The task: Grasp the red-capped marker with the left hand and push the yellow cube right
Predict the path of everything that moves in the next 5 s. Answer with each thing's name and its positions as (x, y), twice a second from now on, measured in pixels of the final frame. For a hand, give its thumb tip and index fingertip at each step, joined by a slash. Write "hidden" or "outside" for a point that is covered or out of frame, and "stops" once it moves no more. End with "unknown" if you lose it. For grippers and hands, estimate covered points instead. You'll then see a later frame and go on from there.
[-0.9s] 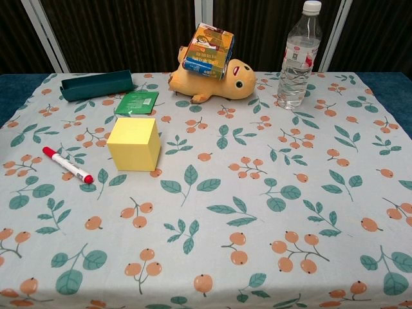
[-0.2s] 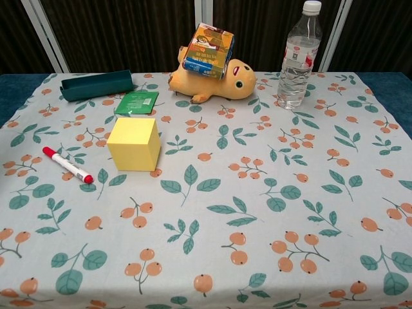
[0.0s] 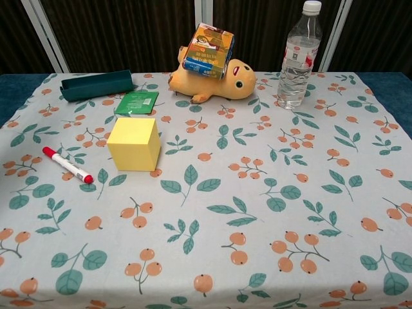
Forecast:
red-capped white marker: (68, 165) (68, 165) (68, 165) (68, 165) (66, 165) (66, 163) (65, 159) (59, 148) (61, 144) (85, 143) (114, 141)
yellow cube: (135, 144) (135, 144) (135, 144) (135, 144) (135, 144) (135, 144) (135, 144) (135, 144) (135, 144) (144, 145) (168, 145)
left robot hand: outside (50, 167)/(81, 136) (64, 174)/(87, 156) (67, 172)/(82, 160) (67, 173)/(77, 164) (66, 170)/(74, 163) (66, 165)/(70, 158) (64, 155)/(62, 147) (66, 150)/(62, 142) (92, 150)/(88, 141) (122, 148)/(118, 139)

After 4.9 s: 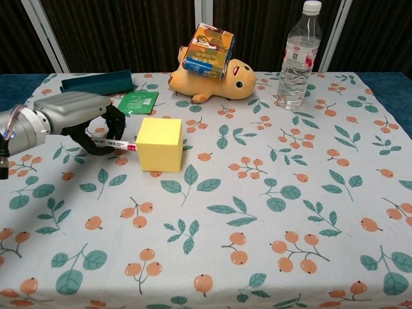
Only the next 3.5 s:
red-capped white marker: (106, 142) (138, 139) (161, 140) (187, 149) (205, 147) (218, 148) (170, 140) (111, 156)
yellow cube: (160, 145) (192, 144) (216, 145) (245, 150) (265, 149) (277, 151) stops
left robot hand: (114, 149)/(110, 140) (144, 145)/(140, 136) (167, 146)/(162, 137) (191, 154)/(185, 145) (211, 153)/(204, 144) (224, 153)/(217, 144) (175, 145)/(169, 136) (111, 159)/(126, 141)

